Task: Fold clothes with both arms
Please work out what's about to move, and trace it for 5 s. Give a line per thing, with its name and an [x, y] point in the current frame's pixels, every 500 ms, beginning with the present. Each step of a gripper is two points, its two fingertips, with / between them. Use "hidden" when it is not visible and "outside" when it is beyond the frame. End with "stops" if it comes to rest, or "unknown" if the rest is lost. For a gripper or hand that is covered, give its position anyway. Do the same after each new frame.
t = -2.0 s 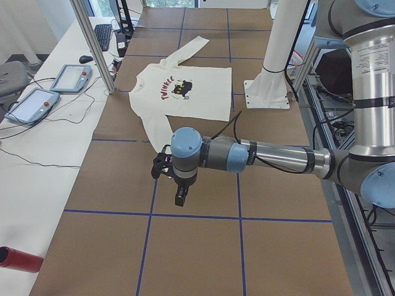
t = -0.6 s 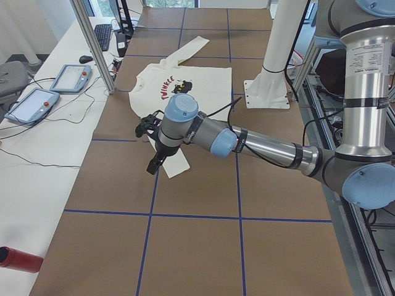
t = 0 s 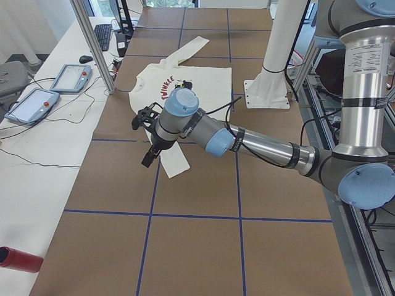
robot's right gripper: [193, 3]/outside [195, 19]/[195, 16] [196, 30]/[197, 26] [198, 35]/[198, 32] [198, 37]/[198, 34] [198, 39]/[198, 36] [198, 38]/[198, 37] [197, 37]/[197, 37] [190, 34]/[190, 34] [174, 33]/[175, 33] [150, 41]/[150, 41]

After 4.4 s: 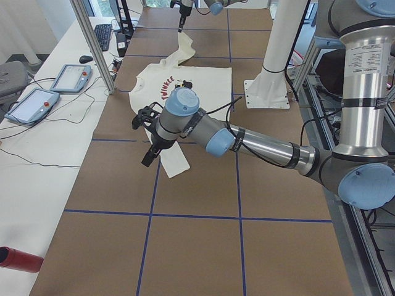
robot's left gripper: [147, 164]/[160, 147] [147, 166]/[160, 149] [149, 168]/[162, 151] [150, 170]/[162, 152] [150, 170]/[162, 152] [147, 166]/[160, 149] [145, 154]/[158, 138] [157, 153]/[169, 139] [169, 161]/[181, 149] [175, 166]/[185, 155] [177, 167]/[187, 158]
robot's right gripper: [177, 33]/[177, 33] [154, 38]/[154, 38] [147, 69]/[147, 68] [155, 87]/[155, 87] [155, 91]/[156, 87] [147, 81]/[149, 72] [141, 49]/[142, 40] [152, 23]/[150, 16] [174, 11]/[172, 5] [182, 9]/[180, 3] [182, 9]/[180, 3]

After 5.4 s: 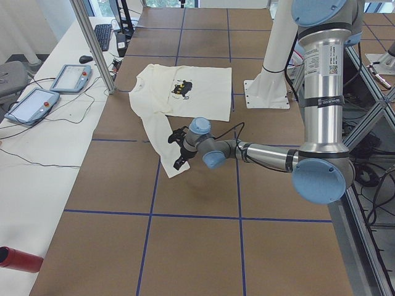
cream long-sleeved shirt: [177, 99] [177, 99] [177, 99] [177, 98] [177, 97] [178, 95] [179, 93] stops
robot's left gripper: [177, 169]/[186, 160] [181, 169]/[189, 161] [182, 171]/[188, 165] [185, 165]/[185, 165] [170, 142]/[170, 142] [149, 104]/[149, 104] [146, 70]/[146, 70] [164, 61]/[165, 61] [170, 60]/[171, 59] [170, 59]/[173, 51] [166, 63]/[171, 53]

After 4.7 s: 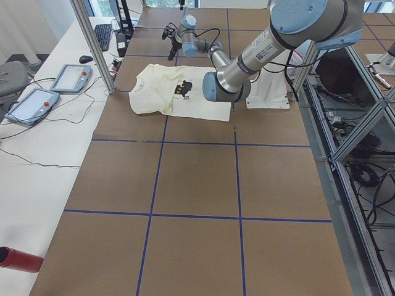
robot's left gripper: [169, 60]/[173, 50] [165, 70]/[171, 60] [170, 84]/[178, 74] [179, 94]/[186, 83] [190, 109]/[194, 97] [210, 115]/[210, 105] [222, 120]/[222, 113] [226, 122]/[226, 115] [226, 122]/[226, 117] stops
robot's right gripper: [182, 11]/[180, 4] [182, 21]/[181, 15] [194, 29]/[196, 25] [207, 36]/[210, 33] [218, 45]/[221, 42] [221, 47]/[224, 44] stops

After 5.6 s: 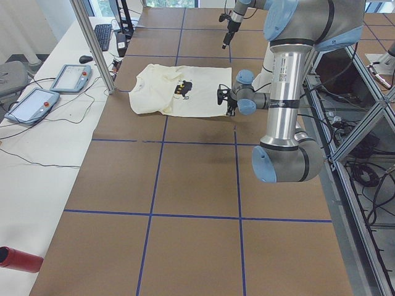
robot's left gripper: [227, 115]/[227, 115] [225, 111]/[225, 111] [224, 110]/[224, 110] [224, 110]/[224, 109] [224, 109]/[224, 109] [224, 109]/[224, 109] [224, 109]/[224, 109] [234, 95]/[233, 95] [241, 86]/[241, 86] [224, 85]/[224, 85] [196, 88]/[196, 87]
robot's right gripper: [223, 50]/[227, 46] [229, 58]/[232, 55] [229, 66]/[232, 63] [228, 69]/[230, 66] [228, 70]/[230, 68] [228, 70]/[229, 69] [229, 69]/[229, 69] [235, 53]/[235, 53] [237, 40]/[237, 40] [226, 36]/[226, 36] [209, 40]/[209, 40]

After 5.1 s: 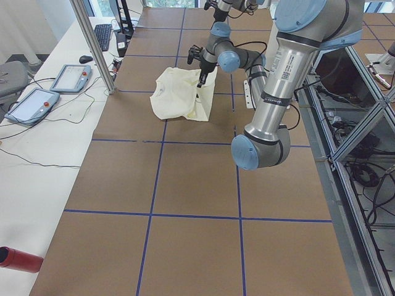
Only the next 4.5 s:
robot's left gripper: [189, 89]/[190, 88] [170, 98]/[170, 98] [159, 106]/[159, 106] [154, 113]/[154, 113] [156, 112]/[158, 108] [181, 113]/[184, 102] [195, 118]/[196, 111] [195, 122]/[196, 116] [196, 121]/[197, 117] [199, 118]/[199, 118]
robot's right gripper: [203, 43]/[203, 43] [182, 52]/[182, 52] [170, 56]/[170, 56] [168, 60]/[169, 60] [167, 62]/[170, 58] [170, 60]/[175, 53] stops

